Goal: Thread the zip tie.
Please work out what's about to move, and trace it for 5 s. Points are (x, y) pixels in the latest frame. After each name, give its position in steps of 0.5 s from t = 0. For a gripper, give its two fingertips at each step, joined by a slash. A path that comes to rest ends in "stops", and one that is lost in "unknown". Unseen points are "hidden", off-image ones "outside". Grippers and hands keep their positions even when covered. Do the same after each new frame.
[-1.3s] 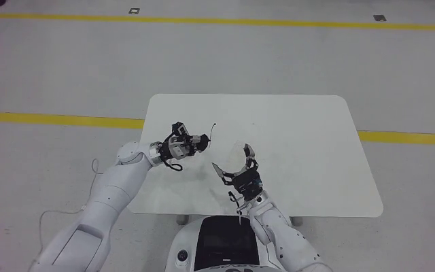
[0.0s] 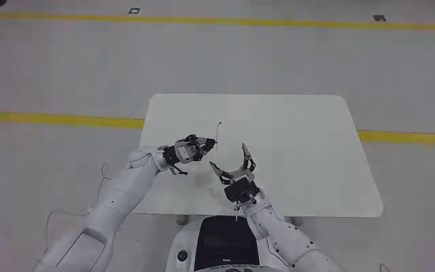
black zip tie: (217, 135) (217, 135) (217, 135) (219, 136) (218, 137) (218, 140) (219, 142) (219, 143) stops
robot's right gripper: (208, 164)/(245, 143) (210, 156)/(229, 144) (210, 153)/(224, 144) (212, 150)/(220, 145) (218, 147)/(218, 147) (222, 146)/(222, 146) stops

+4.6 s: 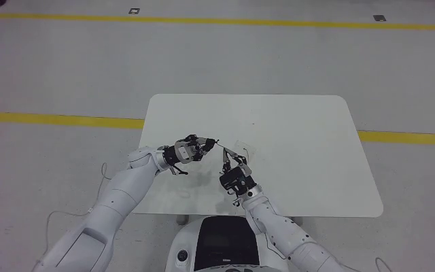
black zip tie: (221, 145) (221, 145) (221, 145) (222, 146) (222, 146) (221, 147) (221, 149) (220, 149) (210, 146) (200, 144) (192, 141)
robot's left gripper: (215, 142)/(215, 142) (215, 142)/(215, 142) (215, 142)/(215, 142) (215, 142)/(215, 142) (215, 142)/(215, 142) (215, 142)/(215, 142) (215, 142)/(215, 142) (209, 142)/(209, 142) (190, 141)/(190, 141) (183, 134)/(183, 133) (182, 134)/(182, 133)
robot's right gripper: (223, 147)/(224, 147) (223, 147)/(223, 147) (224, 147)/(225, 147) (224, 147)/(225, 147) (225, 147)/(225, 147) (225, 147)/(226, 147) (215, 159)/(246, 142) (225, 155)/(259, 138) (239, 151)/(272, 134) (244, 147)/(277, 132) (245, 146)/(278, 132)

